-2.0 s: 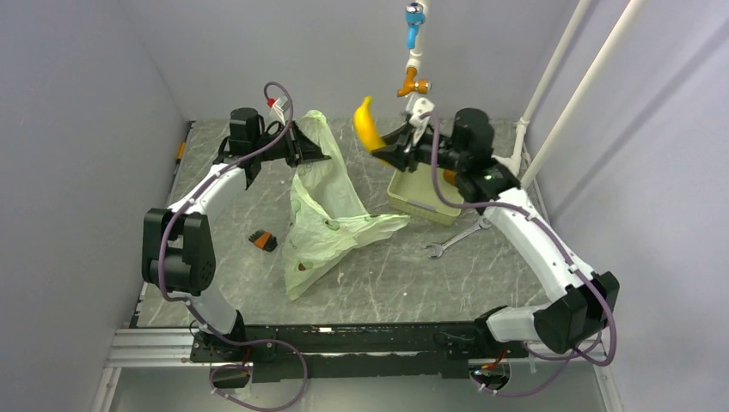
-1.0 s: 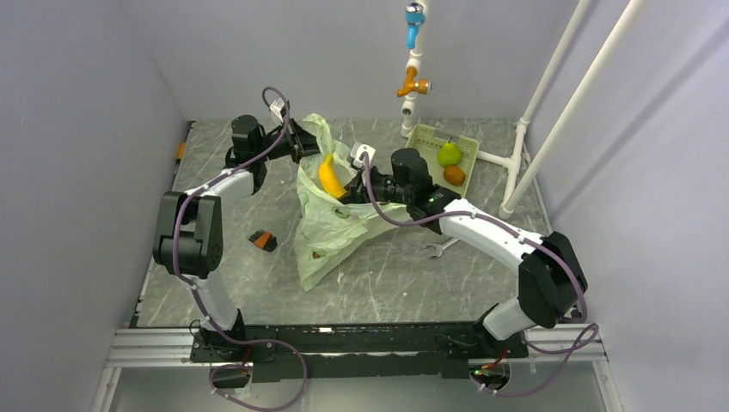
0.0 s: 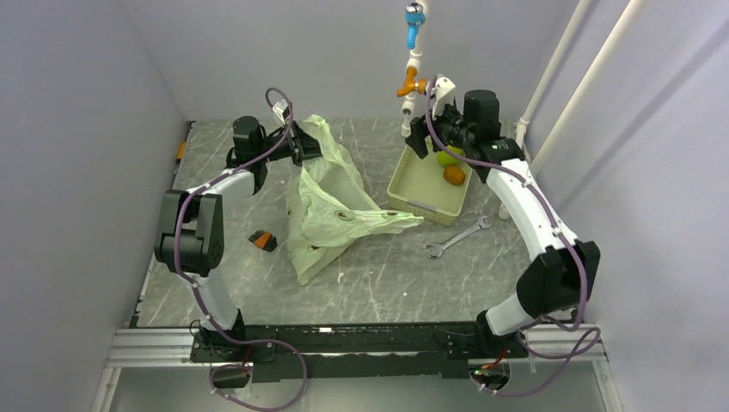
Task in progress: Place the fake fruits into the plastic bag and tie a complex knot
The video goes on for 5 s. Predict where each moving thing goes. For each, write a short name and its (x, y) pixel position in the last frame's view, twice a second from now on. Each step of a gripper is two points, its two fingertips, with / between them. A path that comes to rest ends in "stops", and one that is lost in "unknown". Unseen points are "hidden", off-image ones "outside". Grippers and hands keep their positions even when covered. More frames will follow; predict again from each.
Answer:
green pear: (449, 154) (448, 154) (445, 155) (419, 142) (391, 129) (363, 150) (339, 191) hidden hidden hidden hidden
robot's right gripper: (406, 140)/(428, 123) (430, 163)/(453, 150) (431, 162)/(456, 150) (433, 164)/(451, 156) (419, 132)/(437, 119) (332, 178)/(337, 153) (340, 214)/(343, 184) (378, 151)/(394, 123) (430, 170)/(446, 148) (441, 189)/(455, 169) (445, 188)/(454, 175)

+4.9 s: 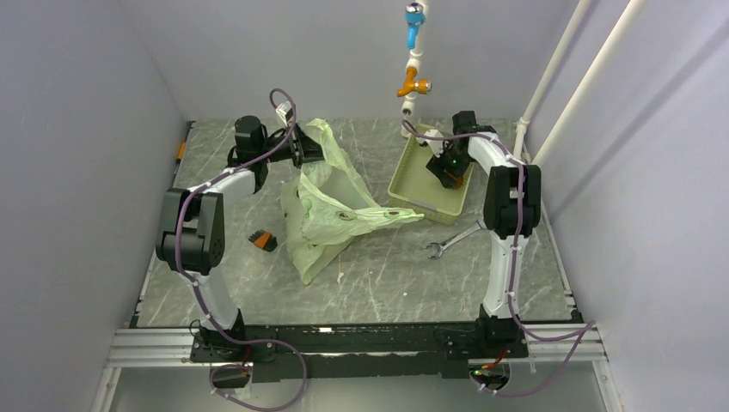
light green plastic bag: (330, 209) (330, 209) (330, 209) (330, 209) (328, 209) (326, 208) (338, 212) (350, 216) (351, 215) (348, 210) (350, 221)
orange-brown oval fruit: (453, 178) hidden (335, 170) hidden hidden hidden hidden (352, 214) (352, 214) (340, 212) (337, 218)
robot's left gripper: (335, 155)/(335, 155) (335, 156)/(335, 156) (335, 157)/(335, 157) (335, 155)/(335, 155) (329, 152)/(329, 152) (327, 154)/(327, 154) (313, 152)/(314, 152) (279, 194)/(289, 209) (279, 151)/(291, 184) (288, 154)/(288, 154) (291, 167)/(302, 193)
robot's right gripper: (445, 187)/(455, 172) (437, 177)/(444, 167) (342, 152)/(345, 132) (329, 204)/(332, 176) (376, 177)/(388, 145) (401, 231)/(412, 204) (402, 157)/(402, 157) (398, 177)/(398, 177) (393, 178)/(394, 177) (405, 155)/(405, 155) (390, 158)/(392, 150)

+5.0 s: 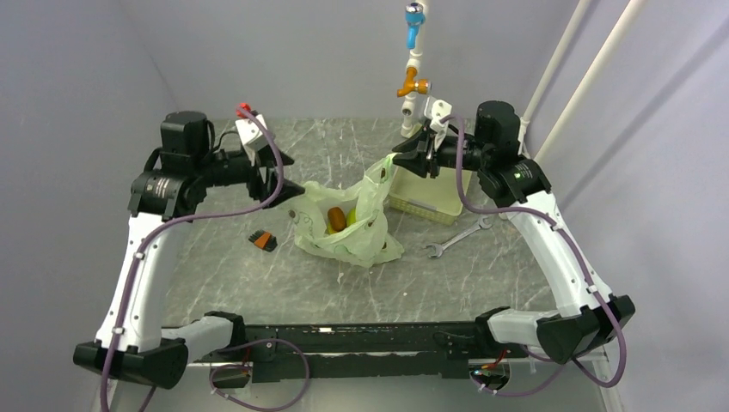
orange-brown oval fruit: (337, 219) (338, 217) hidden hidden hidden (320, 216) (318, 218) hidden hidden hidden hidden
robot's left gripper: (294, 162)/(305, 189) (359, 149)/(359, 184) (382, 170)/(381, 179) (377, 170)/(377, 170) (376, 165)/(376, 165) (371, 152)/(371, 152) (374, 156)/(374, 156) (371, 157)/(371, 158) (335, 159)/(338, 197) (332, 231)/(332, 231) (337, 236)/(337, 238)
robot's right gripper: (389, 159)/(392, 150) (384, 158)/(384, 157) (373, 168)/(374, 162) (391, 205)/(400, 180) (363, 168)/(363, 168) (388, 187)/(398, 152) (347, 185)/(355, 150) (348, 190)/(348, 190) (350, 194)/(350, 194) (354, 200)/(354, 200) (357, 216)/(357, 216)

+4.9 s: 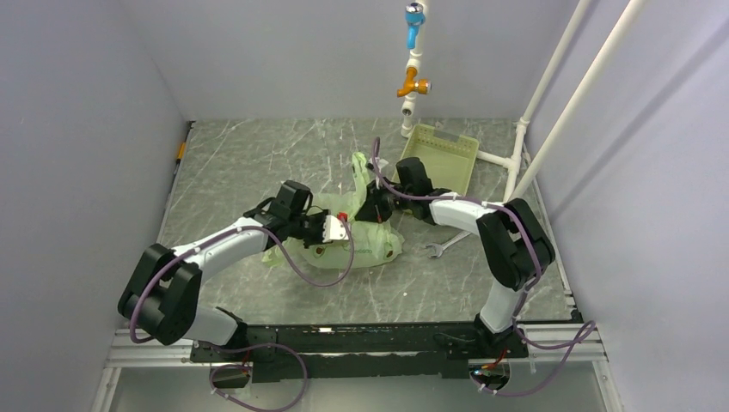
light green plastic bag: (344, 228) (345, 221) (347, 218) stops
robot's left gripper: (337, 237)/(337, 237) (298, 162)/(309, 196) (264, 212)/(274, 246) (290, 213)/(295, 236) (302, 190)/(302, 190) (305, 189)/(305, 189) (305, 189)/(305, 189) (306, 189)/(306, 189) (307, 183)/(307, 184) (290, 173)/(292, 211) (308, 195)/(308, 195)
robot's right gripper: (356, 216)/(357, 216) (360, 201)/(360, 201) (366, 201)/(366, 201) (365, 196)/(365, 196) (362, 198)/(362, 198) (364, 180)/(378, 154) (328, 204)/(331, 165) (312, 213)/(311, 190) (309, 200)/(309, 200) (309, 204)/(309, 204) (310, 211)/(308, 201)

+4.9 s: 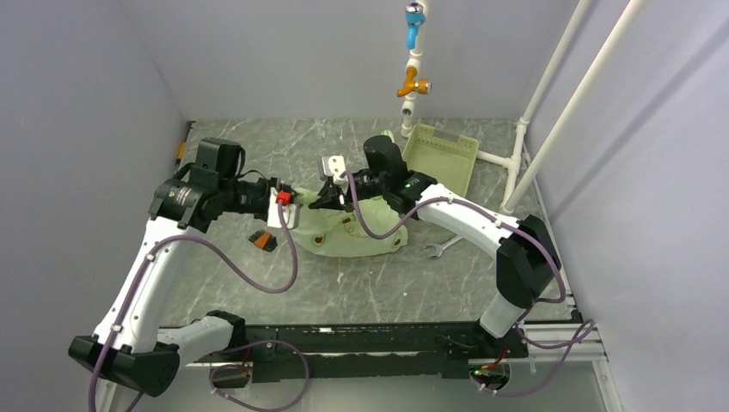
robot's left gripper: (305, 195)/(304, 204) (314, 189)/(314, 189) (312, 186)/(312, 186) (312, 187)/(312, 187) (313, 186)/(313, 186) (316, 183)/(316, 183) (280, 184)/(287, 205) (329, 224)/(329, 224) (302, 187)/(310, 221) (323, 202)/(323, 202) (323, 190)/(323, 190)
robot's right gripper: (309, 206)/(309, 206) (308, 209)/(309, 197) (305, 207)/(305, 201) (317, 209)/(317, 196) (327, 221)/(328, 190) (322, 213)/(322, 210) (322, 217)/(322, 216) (322, 217)/(322, 217) (323, 220)/(323, 220) (322, 225)/(321, 212) (317, 212)/(326, 177)

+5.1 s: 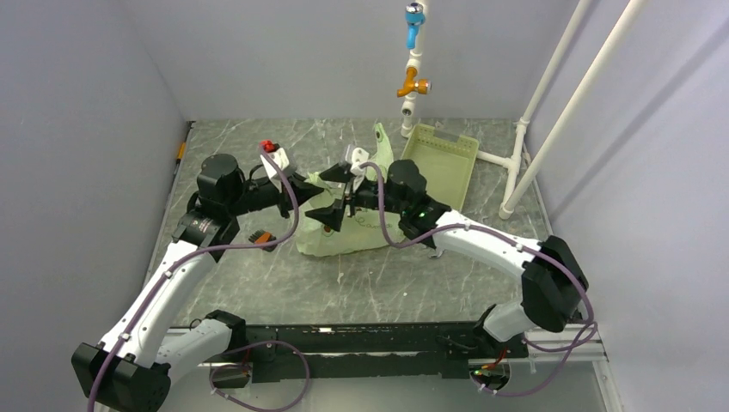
robot's left gripper: (324, 187)/(324, 187) (326, 190)/(326, 190) (299, 186)/(299, 186) (293, 188)/(293, 188) (282, 177)/(282, 177) (288, 183)/(288, 183) (295, 187)/(295, 187) (312, 185)/(312, 186) (338, 189)/(338, 189) (307, 155)/(307, 155) (335, 204)/(335, 204)
robot's right gripper: (305, 212)/(316, 177) (310, 212)/(311, 210) (311, 206)/(311, 206) (312, 209)/(312, 209) (317, 217)/(327, 189) (359, 155)/(375, 138) (352, 187)/(355, 185) (362, 186)/(362, 186) (365, 201)/(365, 201) (363, 196)/(363, 196) (356, 201)/(356, 201)

